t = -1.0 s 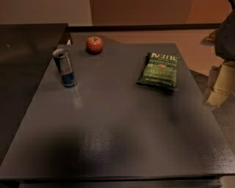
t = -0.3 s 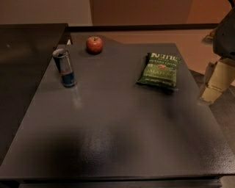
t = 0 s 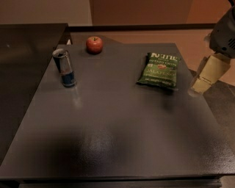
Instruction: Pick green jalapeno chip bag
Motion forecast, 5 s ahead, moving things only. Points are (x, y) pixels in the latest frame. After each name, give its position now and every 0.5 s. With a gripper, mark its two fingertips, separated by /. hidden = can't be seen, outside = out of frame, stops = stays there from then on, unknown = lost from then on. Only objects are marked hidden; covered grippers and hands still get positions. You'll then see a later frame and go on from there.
green jalapeno chip bag: (160, 71) (160, 71) (160, 71) (160, 71) (160, 71) (160, 71) (160, 71) (161, 69) (163, 65) (165, 54) (166, 39)
robot gripper: (193, 93)/(206, 39) (180, 84)/(205, 42) (168, 77)/(197, 44) (159, 80)/(187, 49) (154, 82)/(181, 54) (152, 83)/(176, 57) (152, 82)/(173, 61) (156, 79)/(167, 68) (163, 72)/(165, 69) (164, 62)/(167, 59) (165, 48)/(168, 45)

